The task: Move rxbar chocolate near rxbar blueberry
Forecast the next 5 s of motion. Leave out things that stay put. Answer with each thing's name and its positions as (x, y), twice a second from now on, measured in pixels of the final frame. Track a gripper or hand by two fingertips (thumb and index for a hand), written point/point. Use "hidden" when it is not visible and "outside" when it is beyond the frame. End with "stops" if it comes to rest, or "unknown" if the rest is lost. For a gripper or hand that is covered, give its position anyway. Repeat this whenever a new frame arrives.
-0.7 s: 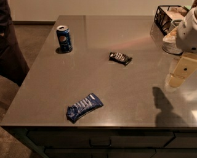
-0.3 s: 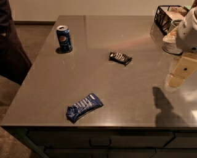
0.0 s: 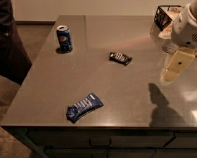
robot gripper: (165, 83)/(160, 36) (149, 67)/(148, 27) (134, 58)/(136, 25) (122, 55)/(126, 28) (117, 58)/(122, 32) (114, 61)/(119, 36) (112, 64)/(117, 39) (114, 64)/(119, 40) (115, 63)/(119, 47) (117, 61)/(119, 53) (118, 60)/(120, 54)
human hand: outside outside outside outside outside outside outside outside outside (55, 15)/(54, 18) (73, 12)/(72, 15)

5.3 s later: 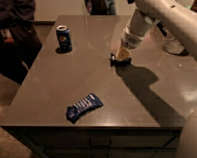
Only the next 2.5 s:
black chocolate RXBAR: (121, 60) (114, 63) (106, 68) (103, 78) (101, 86) (101, 94)
robot gripper: (118, 60)/(119, 55) (111, 64)/(112, 58) (103, 70)/(104, 64) (100, 80)/(101, 74) (98, 88)/(98, 81) (99, 95)/(95, 77)
human hand: (91, 9)/(91, 13) (97, 2)/(95, 5) outside outside (69, 22)/(66, 23) (69, 22)/(66, 23)

